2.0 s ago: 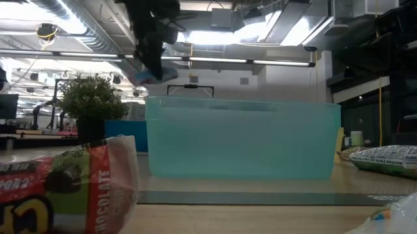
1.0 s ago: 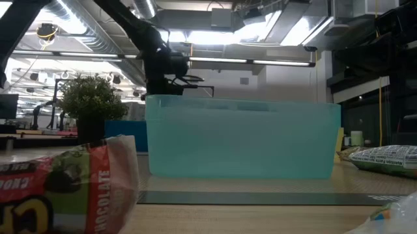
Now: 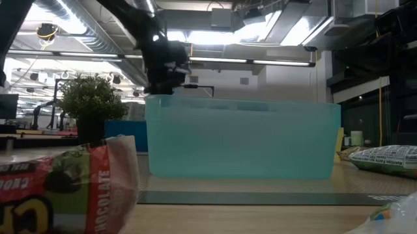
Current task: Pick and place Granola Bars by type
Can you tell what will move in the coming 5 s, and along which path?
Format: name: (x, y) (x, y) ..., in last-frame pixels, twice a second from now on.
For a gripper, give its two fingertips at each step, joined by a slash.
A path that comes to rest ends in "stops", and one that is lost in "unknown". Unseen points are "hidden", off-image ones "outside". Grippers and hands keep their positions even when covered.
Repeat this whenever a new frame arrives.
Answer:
red chocolate chip granola bar: (65, 192) (65, 192) (65, 192) (65, 192) (65, 192) (65, 192) (65, 192) (65, 192) (65, 192) (65, 192) (63, 181)
robot's left gripper: (164, 113)/(166, 113) (178, 59)/(179, 57) outside outside outside outside outside outside outside outside outside
robot's right gripper: (329, 60)/(328, 60) (329, 60)/(328, 60) (325, 62)/(324, 62) (327, 32)/(327, 33) (325, 42)/(325, 43) (324, 55)/(323, 56) (324, 56)/(323, 57) (324, 63)/(323, 63) stops

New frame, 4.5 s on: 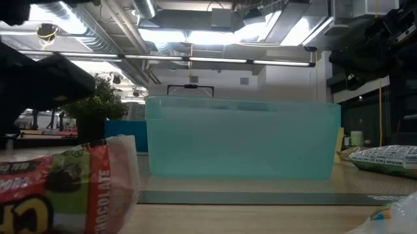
red chocolate chip granola bar: (65, 192) (63, 181) (67, 74) (159, 3) (158, 6) (153, 15) (155, 42) (154, 64) (151, 84) (150, 96) hidden
robot's left gripper: outside outside outside outside (156, 5)/(157, 4) (149, 15)/(150, 14) (153, 43)/(154, 43) (157, 55)/(158, 55) (148, 93)/(149, 93) (143, 107)/(144, 107) (134, 123)/(135, 123)

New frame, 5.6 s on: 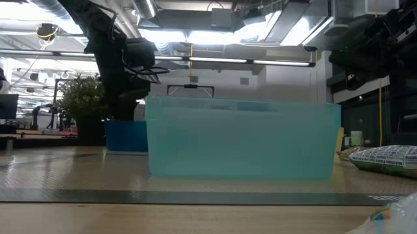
robot's left gripper: (130, 128)/(131, 128) (129, 130)/(130, 130) (130, 128)/(132, 128) (155, 61)/(156, 56) outside outside (104, 41)/(104, 41) (105, 50)/(105, 50) (108, 45)/(108, 45) (102, 51)/(102, 51) (102, 51)/(102, 51)

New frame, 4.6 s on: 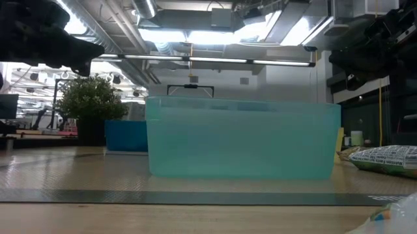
dark blue and tan granola bar: (366, 154) (366, 154) (366, 154) (366, 154) (366, 154) (366, 154) (366, 154) (366, 154) (366, 154) (364, 151) (362, 146)
robot's right gripper: (324, 63)/(323, 63) (324, 63)/(323, 63) (323, 61)/(323, 62) (328, 50)/(326, 53) (327, 33)/(326, 44) (331, 58)/(342, 66) (343, 107)/(358, 112) (345, 138)/(375, 144) (341, 157)/(370, 163) (347, 164)/(370, 167) (343, 160)/(350, 161)

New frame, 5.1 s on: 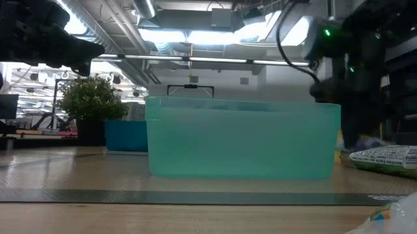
dark blue and tan granola bar: (362, 146) (318, 78) (313, 72) (309, 64) (293, 105) hidden hidden hidden hidden hidden hidden
robot's right gripper: (339, 154)/(345, 155) (305, 85)/(309, 88) (301, 78)/(304, 80) (302, 67)/(304, 69) (287, 105)/(289, 106) (278, 128)/(280, 129) (278, 143)/(280, 143) (275, 143)/(278, 144) (273, 136)/(282, 139) (269, 101)/(275, 106) (260, 58)/(261, 68)

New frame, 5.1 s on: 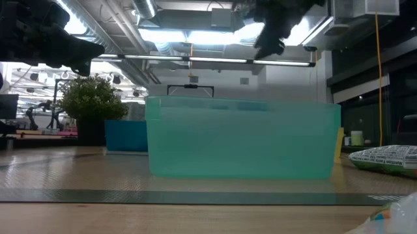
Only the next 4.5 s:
robot's right gripper: (253, 50)/(254, 61) (230, 76)/(233, 86) (215, 117)/(221, 122) (213, 128)/(221, 132) (216, 151)/(224, 152) (222, 149)/(226, 149) (221, 102)/(222, 103) (214, 122)/(219, 125) (214, 151)/(222, 152) (218, 153)/(221, 153)

